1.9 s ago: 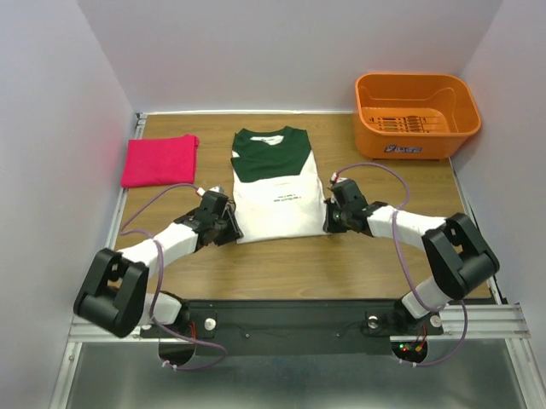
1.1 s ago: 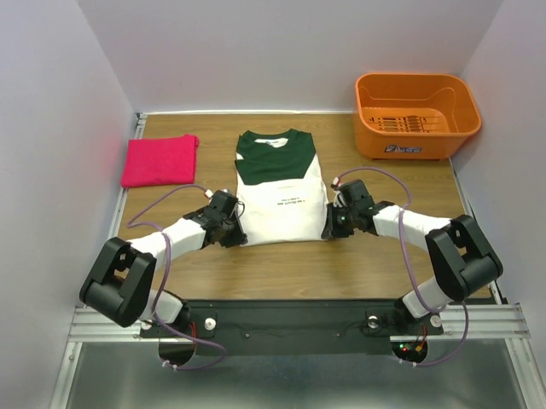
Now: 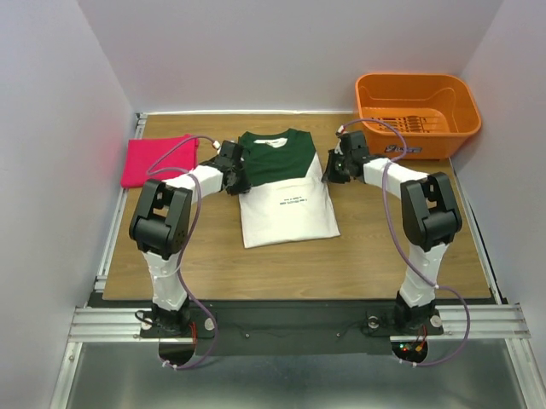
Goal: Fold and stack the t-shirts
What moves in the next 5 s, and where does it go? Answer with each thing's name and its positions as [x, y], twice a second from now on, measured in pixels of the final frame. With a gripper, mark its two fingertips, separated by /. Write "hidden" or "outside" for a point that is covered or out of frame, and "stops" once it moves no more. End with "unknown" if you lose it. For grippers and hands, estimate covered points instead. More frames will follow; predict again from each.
white and green t-shirt: [283, 189] [283, 189] [283, 189] [283, 189] [283, 189] [283, 189] [283, 189] [283, 189] [284, 191] [288, 205] [288, 204]
robot's left gripper: [244, 190]/[248, 189] [231, 186]/[245, 181] [234, 246]/[253, 241] [237, 248]/[249, 244] [238, 245]/[249, 241] [245, 243]/[250, 241] [249, 242]/[250, 242] [249, 242]/[250, 242] [249, 243]/[250, 243] [253, 271]/[254, 270] [250, 236]/[251, 236]
robot's right gripper: [321, 179]/[322, 179] [328, 178]/[331, 178] [335, 226]/[355, 230] [335, 235]/[357, 240] [332, 234]/[354, 238] [330, 234]/[352, 237] [333, 234]/[345, 235] [331, 233]/[338, 234] [335, 235]/[335, 235] [345, 262]/[345, 262] [341, 218]/[341, 218]

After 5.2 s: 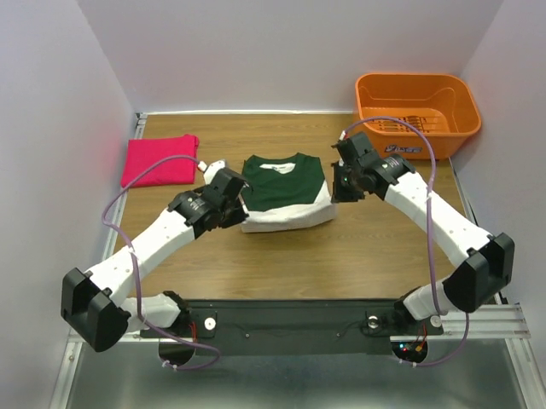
white and green t-shirt: [286, 193] [283, 185] [282, 187] [281, 184] [280, 182] stops
robot's left gripper: [240, 216]/[241, 216] [232, 184]/[233, 184] [233, 178]/[234, 178] [234, 162]/[235, 162] [235, 163]/[236, 163] [232, 157]/[237, 156] [226, 139]/[236, 135] [242, 160]/[244, 160] [234, 158]/[245, 153] [241, 169]/[245, 168] [240, 193]/[240, 193]
robot's right gripper: [336, 198]/[336, 198] [334, 166]/[334, 166] [329, 166]/[329, 166] [327, 154]/[327, 154] [323, 155]/[323, 155] [316, 153]/[326, 152] [310, 140]/[318, 139] [309, 159]/[314, 159] [314, 150]/[321, 151] [304, 170]/[310, 172] [312, 198]/[316, 199]

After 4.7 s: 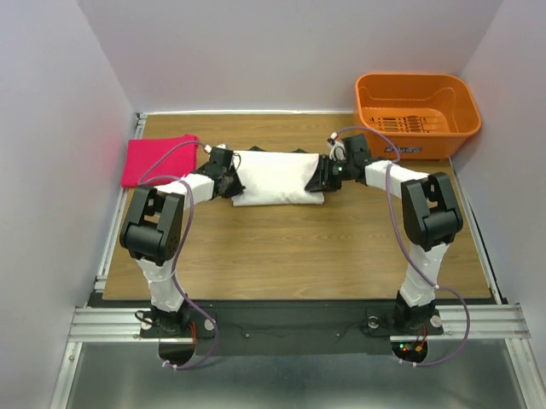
robot's left gripper: [242, 191]/[242, 191] [236, 196]/[238, 195] [240, 194]/[241, 194] [235, 201]/[238, 199] [245, 155]/[247, 154] [244, 165]/[247, 164] [240, 161]/[247, 158] [240, 182]/[247, 180] stops
robot's right gripper: [306, 189]/[310, 190] [310, 186]/[317, 188] [282, 180]/[288, 181] [286, 182]/[292, 184] [306, 158]/[311, 159] [315, 165]/[321, 167] [317, 174]/[324, 175] [317, 189]/[324, 191] [323, 196]/[323, 196] [326, 192]/[330, 193] [323, 170]/[328, 172]

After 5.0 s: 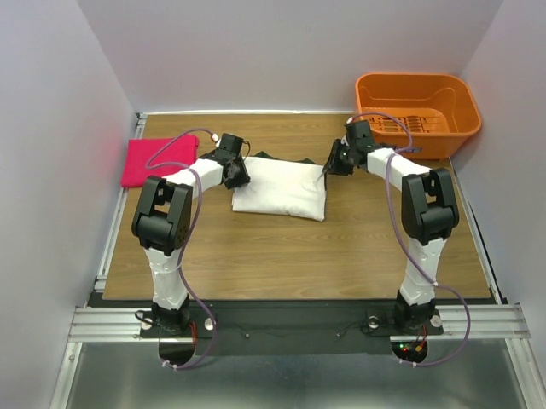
robot's left gripper: [240, 185]/[246, 183] [240, 185]/[246, 183] [240, 185]/[246, 183] [240, 185]/[246, 183] [236, 178]/[245, 175] [200, 206]/[221, 197] [179, 212]/[203, 200] [179, 210]/[202, 197] [185, 212]/[207, 200] [212, 214]/[230, 199] [236, 210]/[251, 193]
robot's right gripper: [323, 170]/[328, 172] [321, 176]/[323, 177] [327, 175]/[327, 175] [331, 176]/[331, 176] [327, 174]/[332, 176] [274, 199]/[290, 193] [241, 206]/[255, 191] [238, 209]/[248, 196] [244, 205]/[246, 203] [251, 210]/[253, 208] [250, 211]/[252, 208]

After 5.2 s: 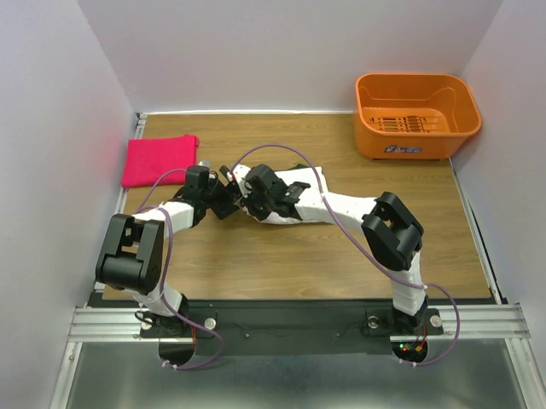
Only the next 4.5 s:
white and green t-shirt: [287, 195] [286, 197] [276, 196] [215, 153] [205, 152] [180, 148] [165, 148] [159, 155] stops
robot's left gripper: [238, 206]/[252, 189] [245, 207]/[258, 192] [240, 187]/[240, 187] [195, 127]/[196, 127] [177, 126]/[177, 126] [150, 119]/[151, 119] [131, 125]/[134, 126] [120, 127]/[141, 130] [156, 139]/[185, 132] [105, 214]/[133, 200]
robot's right gripper: [250, 213]/[252, 210] [247, 210]/[250, 207] [243, 214]/[253, 203] [274, 232]/[295, 216] [288, 238]/[311, 225] [286, 239]/[310, 226] [288, 241]/[312, 229] [294, 238]/[320, 226] [355, 195]/[389, 199] [422, 193]/[455, 206]

